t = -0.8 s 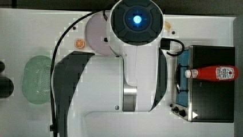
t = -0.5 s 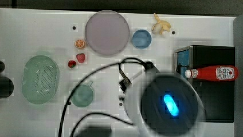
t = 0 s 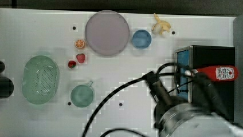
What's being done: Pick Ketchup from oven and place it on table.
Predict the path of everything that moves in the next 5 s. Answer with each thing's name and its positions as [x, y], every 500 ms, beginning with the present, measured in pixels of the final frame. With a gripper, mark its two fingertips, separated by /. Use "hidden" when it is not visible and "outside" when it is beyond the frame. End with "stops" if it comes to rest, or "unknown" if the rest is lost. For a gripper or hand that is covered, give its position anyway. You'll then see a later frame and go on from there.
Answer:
red ketchup bottle: [213, 73] [213, 73] [213, 73] [213, 74] [213, 75] [216, 72] [220, 74] [224, 77] hidden hidden hidden
gripper: [167, 110]/[152, 81] [200, 97]/[195, 72] [225, 96]/[225, 73] [225, 86]/[227, 66] [217, 86]/[219, 67] [220, 80]/[222, 66] [221, 81]/[223, 66] [228, 78]/[227, 60] [166, 62]/[157, 43] [124, 77]/[115, 65] [128, 79]/[120, 68]

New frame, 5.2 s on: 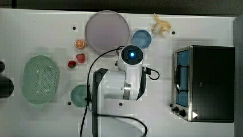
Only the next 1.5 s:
gripper: [129, 81]/[123, 71] [133, 86]/[125, 73] [131, 76]/[121, 61] [136, 58]/[121, 35]

